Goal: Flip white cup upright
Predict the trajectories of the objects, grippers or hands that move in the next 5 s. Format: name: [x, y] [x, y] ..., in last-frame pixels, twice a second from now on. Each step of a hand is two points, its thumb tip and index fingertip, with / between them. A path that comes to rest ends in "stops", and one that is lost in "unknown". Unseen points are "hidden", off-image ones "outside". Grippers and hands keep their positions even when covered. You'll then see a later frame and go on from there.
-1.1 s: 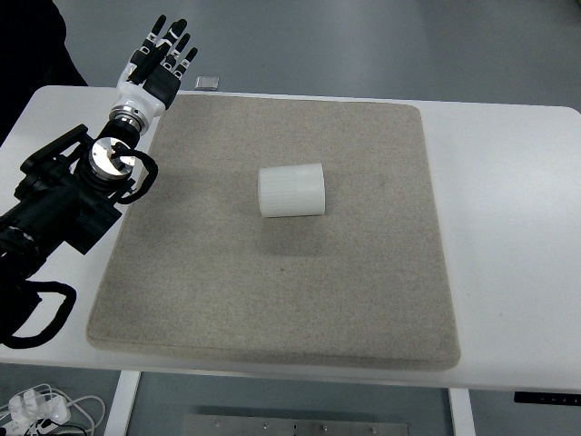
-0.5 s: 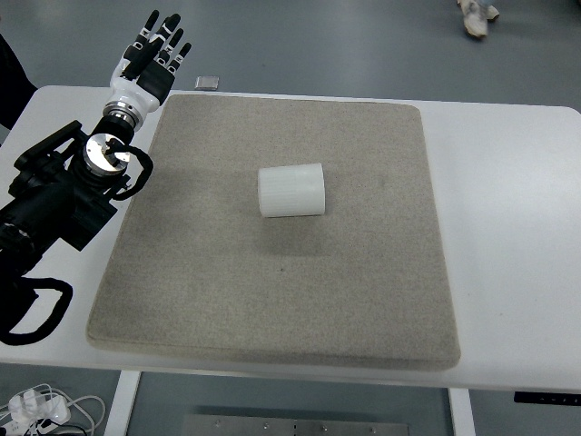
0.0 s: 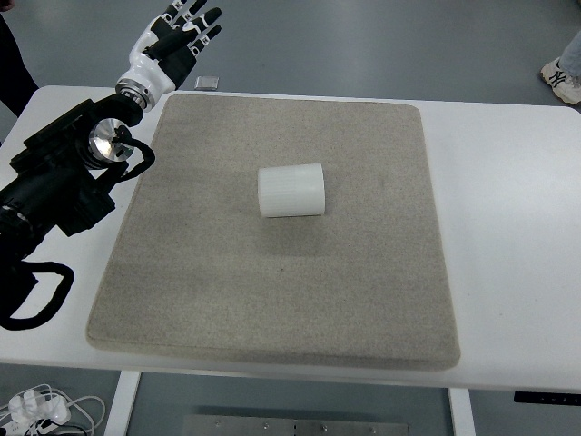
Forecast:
white cup: [291, 191] [291, 191] [291, 191] [291, 191] [291, 191] [291, 191] [291, 191] [290, 192] [287, 193] [299, 169] [313, 133]
black and white robot hand: [218, 11]/[189, 0] [286, 66]/[278, 1] [296, 129]/[314, 68] [303, 182]/[341, 125] [297, 194]/[337, 141] [293, 207]/[333, 156] [292, 214]/[332, 164] [293, 215]/[333, 168] [292, 220]/[330, 180] [307, 195]/[343, 152] [323, 150]/[346, 99]

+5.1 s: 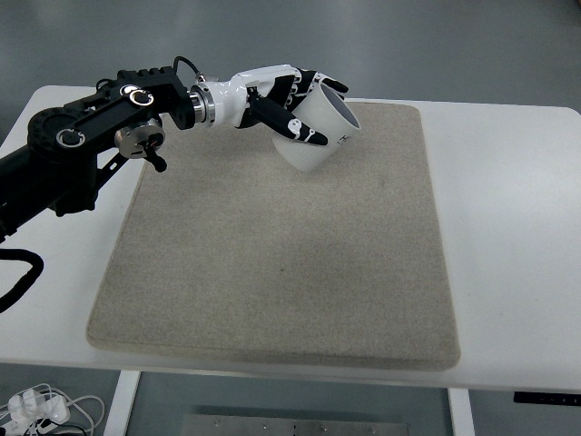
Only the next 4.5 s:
white cup: [316, 127] [298, 123] [295, 133] [292, 143] [288, 153] [281, 162] [271, 166] stops
black and white robot hand: [326, 142]/[347, 90] [303, 133]/[314, 75] [301, 145]/[308, 86] [299, 158]/[303, 97] [295, 169]/[296, 107] [289, 174]/[287, 110] [272, 149]/[265, 78] [228, 48]/[203, 3] [181, 0]/[150, 0] [165, 4]/[148, 6]

